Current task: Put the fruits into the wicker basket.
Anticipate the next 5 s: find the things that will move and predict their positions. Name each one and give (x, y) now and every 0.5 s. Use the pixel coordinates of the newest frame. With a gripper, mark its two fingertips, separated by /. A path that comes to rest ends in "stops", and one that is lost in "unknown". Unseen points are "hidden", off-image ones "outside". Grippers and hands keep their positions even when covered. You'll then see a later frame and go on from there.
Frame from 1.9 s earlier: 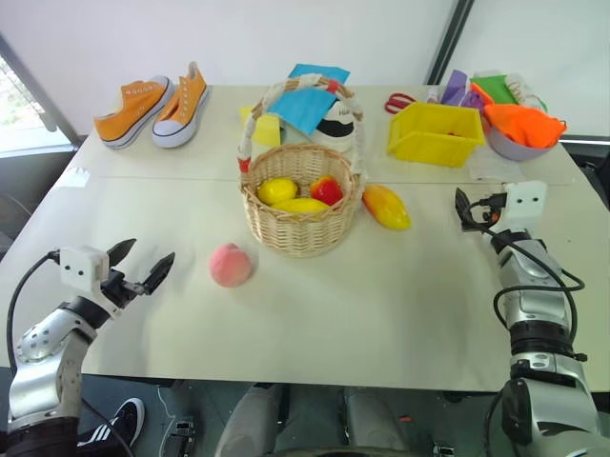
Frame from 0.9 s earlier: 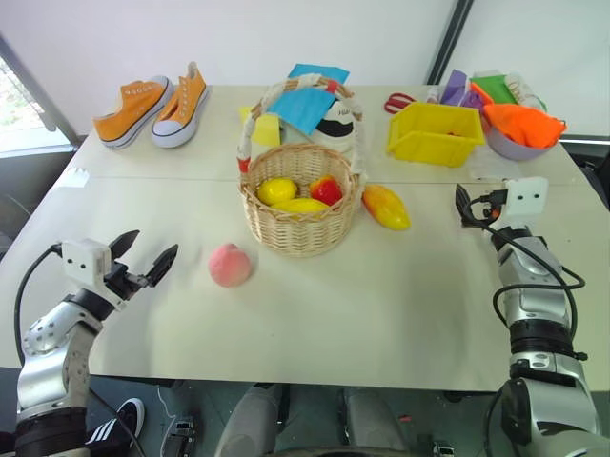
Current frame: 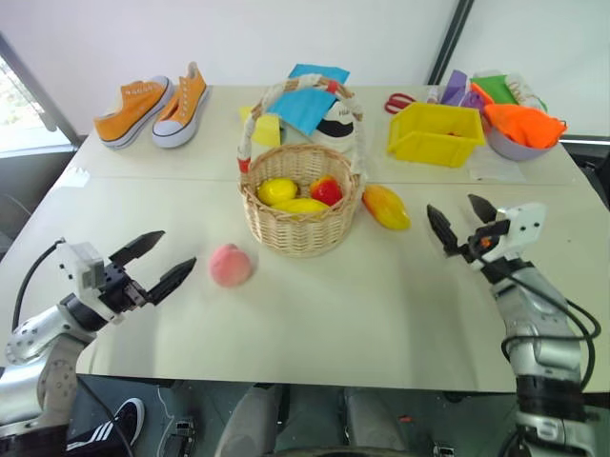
red and yellow mango: (386, 207) (386, 207) (386, 207) (386, 207) (398, 219) (411, 232) (329, 190) (293, 180) (291, 188) stops
left gripper: (165, 231)/(196, 257) (189, 245)/(215, 279) (199, 247)/(225, 283) (204, 246)/(230, 281) (201, 237)/(227, 271) (197, 228)/(225, 261) (199, 227)/(227, 261) (200, 233)/(229, 266) (201, 235)/(233, 262) (208, 245)/(241, 264) (215, 253)/(250, 268)
right gripper: (427, 205)/(468, 194) (398, 219)/(437, 201) (380, 218)/(413, 195) (366, 214)/(393, 189) (378, 226)/(405, 202) (390, 237)/(417, 216) (314, 202)/(339, 175) (278, 177)/(306, 146) (330, 230)/(357, 191) (365, 273)/(389, 227) (359, 274)/(380, 226)

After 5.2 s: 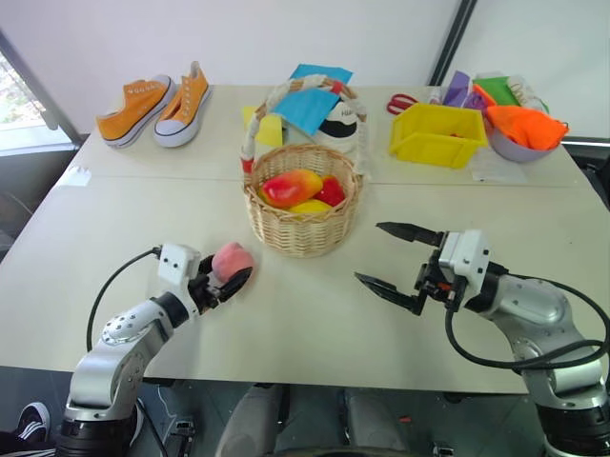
red and yellow mango: (290, 188) (293, 188) (297, 188) (294, 188) (287, 189) (287, 189) (293, 187) (352, 186) (466, 188) (483, 191) (479, 192)
pink peach: (233, 264) (254, 222) (282, 171) (304, 191) (330, 188) (330, 188) (335, 188) (396, 193) (513, 203) (530, 208) (528, 209)
wicker basket: (300, 186) (304, 186) (309, 186) (309, 186) (300, 186) (300, 186) (306, 185) (367, 185) (486, 189) (501, 193) (498, 194)
left gripper: (217, 253)/(253, 268) (239, 211)/(275, 226) (267, 161)/(305, 177) (285, 154)/(319, 170) (251, 189)/(282, 217) (176, 224)/(209, 249) (173, 226)/(206, 251) (208, 212)/(239, 238) (277, 193)/(303, 219) (279, 199)/(303, 225) (258, 197)/(283, 222)
right gripper: (355, 273)/(376, 225) (351, 263)/(375, 217) (346, 252)/(374, 209) (340, 249)/(368, 207) (361, 217)/(395, 185) (336, 149)/(379, 131) (350, 144)/(374, 138) (426, 144)/(437, 144) (558, 158)/(574, 158) (557, 169)/(594, 169) (509, 205)/(575, 209)

